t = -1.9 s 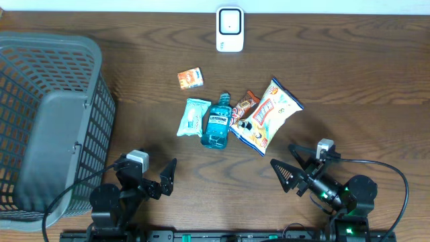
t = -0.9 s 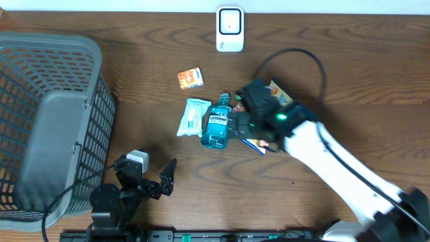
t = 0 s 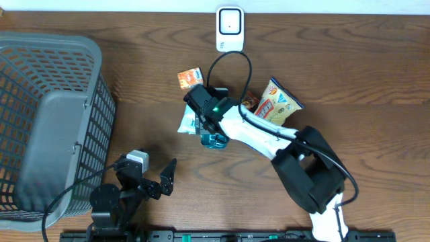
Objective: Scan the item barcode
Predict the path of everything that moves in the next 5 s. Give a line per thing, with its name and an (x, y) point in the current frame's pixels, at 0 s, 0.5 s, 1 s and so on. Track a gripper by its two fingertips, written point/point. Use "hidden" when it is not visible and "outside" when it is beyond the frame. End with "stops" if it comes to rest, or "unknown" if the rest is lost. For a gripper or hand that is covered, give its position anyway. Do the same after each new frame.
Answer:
blue mouthwash bottle: (218, 122) (220, 125) (220, 134) (223, 139) (228, 137) (226, 139) (224, 141) (224, 141) (217, 134) (209, 128) (193, 104)
light teal wipes pack: (193, 116) (187, 116) (187, 116) (187, 116) (187, 116) (187, 116) (187, 116) (185, 109) stops
red candy bar: (241, 111) (240, 111) (238, 113) hidden hidden hidden (234, 116) (234, 116) (234, 115) (234, 114) (230, 101)
robot's right gripper: (205, 124)/(231, 124) (212, 126)/(229, 126) (211, 138)/(229, 135) (212, 145)/(229, 140) (233, 128)/(233, 128) (222, 131)/(235, 125) (195, 132)/(219, 117) (207, 121)/(222, 109) (211, 127)/(215, 123) (194, 111)/(199, 107) (198, 99)/(203, 96)

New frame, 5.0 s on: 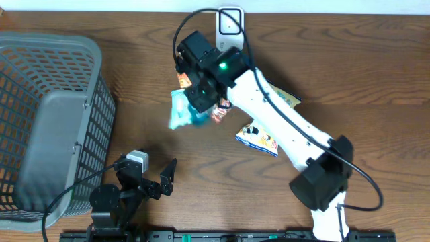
blue mouthwash bottle: (193, 104) (167, 75) (167, 75) (166, 76) (165, 79) (191, 106) (201, 127) (201, 132) stops
light teal wipes pack: (182, 109) (167, 107) (166, 108) (166, 106) (166, 107) (166, 110) stops
small orange packet: (190, 79) (191, 70) hidden (193, 68) stops
robot's right gripper: (198, 99)/(203, 96) (190, 95)/(203, 86) (168, 77)/(194, 58) (158, 81)/(179, 63) (166, 88)/(178, 77) (193, 119)/(206, 109) (204, 127)/(209, 124) (203, 130)/(210, 126) (192, 112)/(211, 97) (177, 119)/(192, 104) (184, 114)/(190, 109)

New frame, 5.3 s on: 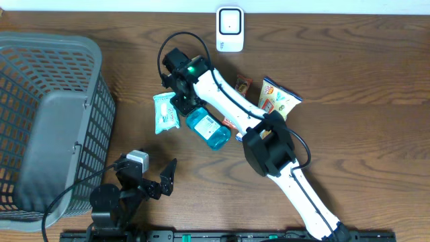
blue mouthwash bottle: (206, 126) (209, 123) (196, 95) (185, 71) (169, 55) (160, 50) (159, 50) (159, 50) (159, 50) (156, 50) (155, 50)
robot's right gripper: (185, 112)/(189, 108) (192, 103)/(197, 100) (186, 76)/(192, 73) (184, 64)/(190, 62) (185, 64)/(188, 63) (161, 56)/(191, 46) (151, 49)/(164, 44) (161, 38)/(161, 38) (167, 52)/(167, 52) (172, 59)/(172, 59) (148, 40)/(148, 40)

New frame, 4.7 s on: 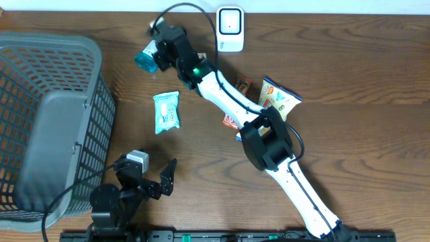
robot's left gripper: (143, 150)/(174, 161) (143, 150)/(174, 161) (143, 150)/(174, 161) (142, 149)/(173, 159) (140, 132)/(174, 145) (146, 78)/(177, 79) (124, 43)/(161, 48) (136, 32)/(166, 46) (137, 35)/(164, 48) (138, 46)/(163, 57) (146, 57)/(165, 64)
robot's right gripper: (156, 40)/(156, 40) (155, 51)/(155, 51) (195, 42)/(195, 42) (256, 31)/(256, 31) (286, 36)/(286, 36) (292, 42)/(292, 42) (321, 46)/(321, 46) (315, 49)/(315, 49) (303, 69)/(303, 69) (301, 65)/(302, 65) (297, 66)/(299, 66)

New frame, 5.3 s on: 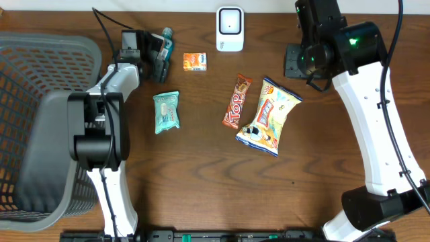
blue mouthwash bottle: (161, 53) (168, 58) (187, 72) (223, 98) (252, 120) (248, 128) (247, 132) (247, 132) (247, 134) (248, 137) (249, 140)
yellow snack bag: (269, 117) (269, 117) (274, 116) (287, 114) (296, 112) stops
robot's left gripper: (145, 62)/(164, 69) (138, 41)/(164, 50) (196, 68)/(219, 81) (243, 106)/(261, 123) (238, 114)/(257, 132) (225, 95)/(251, 118) (122, 58)/(167, 61) (100, 67)/(147, 66) (101, 73)/(147, 73) stops
robot's right gripper: (297, 67)/(299, 67) (299, 70)/(300, 70) (299, 72)/(300, 72) (301, 74)/(301, 74) (320, 67)/(336, 69) (322, 52)/(361, 64) (270, 85)/(299, 96) (242, 108)/(266, 119) (247, 118)/(265, 127) (250, 122)/(269, 131) (243, 131)/(264, 140)

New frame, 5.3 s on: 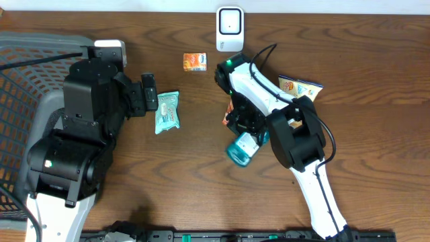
blue mouthwash bottle: (250, 142) (259, 150) (250, 136) (233, 115) (230, 111) (231, 113) (231, 114) (234, 114) (237, 114) (239, 115) (241, 115)
red candy bar: (237, 101) (238, 102) (236, 100) (231, 96) stops
robot's right gripper: (244, 138)/(259, 145) (258, 152)/(264, 154) (243, 127)/(250, 130) (227, 110)/(236, 115) (228, 117)/(239, 122) (225, 113)/(237, 119) (221, 117)/(233, 121) (235, 108)/(244, 112) (232, 110)/(239, 113) (238, 111)/(239, 111) (237, 90)/(256, 97)

